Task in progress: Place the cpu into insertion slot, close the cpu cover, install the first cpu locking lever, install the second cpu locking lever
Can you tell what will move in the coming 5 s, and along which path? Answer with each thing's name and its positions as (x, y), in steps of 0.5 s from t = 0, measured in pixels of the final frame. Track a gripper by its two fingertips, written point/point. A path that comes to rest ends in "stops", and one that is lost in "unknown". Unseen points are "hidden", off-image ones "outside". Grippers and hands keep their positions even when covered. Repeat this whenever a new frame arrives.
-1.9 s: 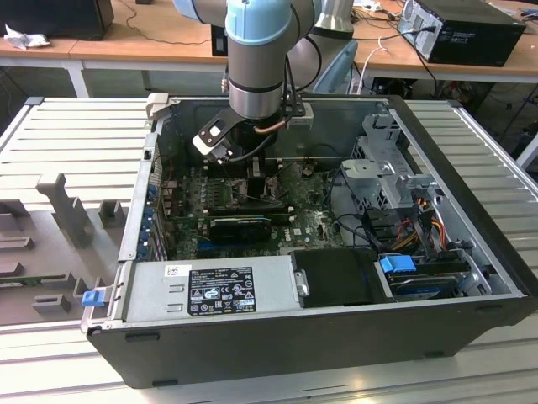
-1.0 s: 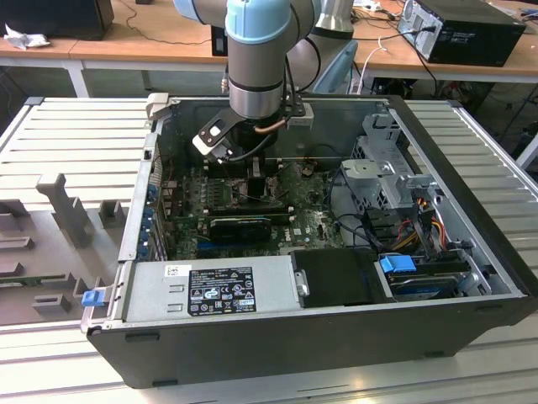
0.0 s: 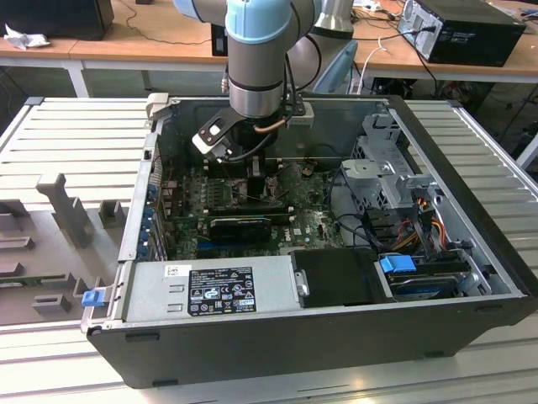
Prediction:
gripper: (253, 201)/(252, 182) (253, 196)/(252, 179) (253, 190)/(253, 184) (253, 186)/(253, 186) (253, 185)/(253, 185) (253, 185)/(253, 184) (261, 185)/(261, 184) (263, 181)/(263, 180) (264, 169)/(264, 169) (267, 165)/(267, 165) (276, 165)/(276, 165)

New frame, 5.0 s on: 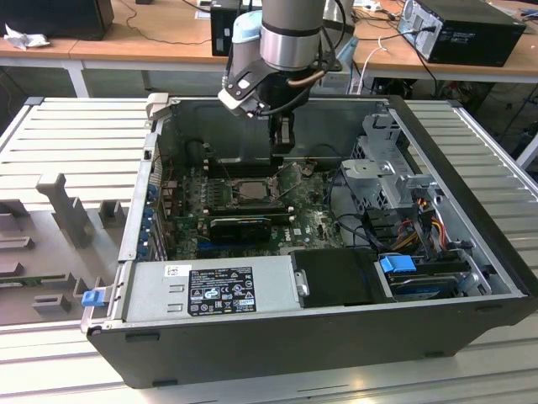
gripper: (276, 165)/(276, 165) (285, 166)/(285, 166) (305, 170)/(305, 170) (308, 171)/(308, 171) (309, 173)/(309, 173) (305, 173)/(304, 173) (302, 174)/(302, 173) (300, 174)/(300, 173) (299, 174)/(298, 173) stops

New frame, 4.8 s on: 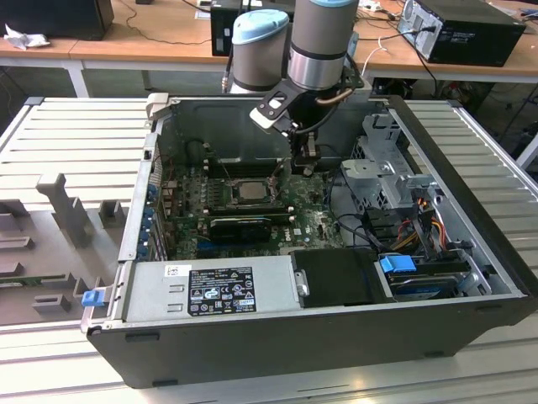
metal CPU socket cover: (280, 174) (279, 174) (277, 173) (276, 173) (275, 173) (274, 173) (273, 173) (269, 175) (255, 186) (254, 189) (253, 190)
gripper: (295, 174)/(295, 174) (293, 174)/(293, 174) (291, 174)/(291, 174) (290, 174)/(290, 174) (288, 174)/(288, 174) (286, 174)/(286, 174) (284, 174)/(283, 174) (281, 174)/(281, 174) (279, 174)/(279, 174) (276, 177)/(276, 177) (273, 181)/(273, 181)

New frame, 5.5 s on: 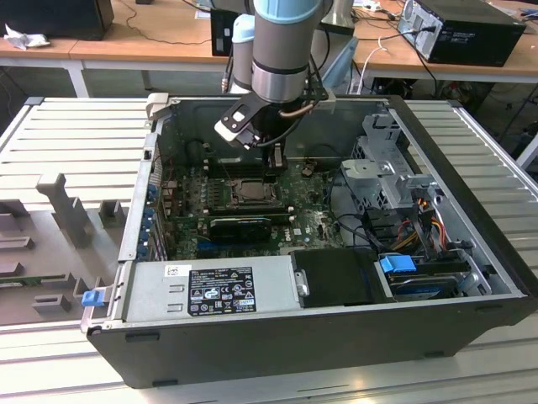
gripper: (267, 182)/(267, 182) (262, 184)/(262, 184) (259, 185)/(259, 185) (256, 185)/(256, 185) (254, 185)/(254, 185) (252, 185)/(252, 185) (252, 182)/(252, 182) (252, 178)/(252, 177) stops

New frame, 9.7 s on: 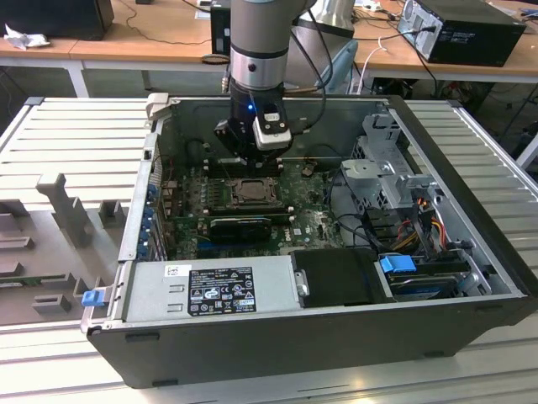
gripper: (252, 177)/(251, 177) (252, 177)/(251, 177) (252, 177)/(251, 177) (249, 178)/(249, 178) (240, 178)/(240, 178) (231, 178)/(231, 178) (227, 173)/(226, 173) (219, 173)/(219, 173) (213, 172)/(213, 172) (211, 168)/(210, 168) (211, 162)/(210, 162)

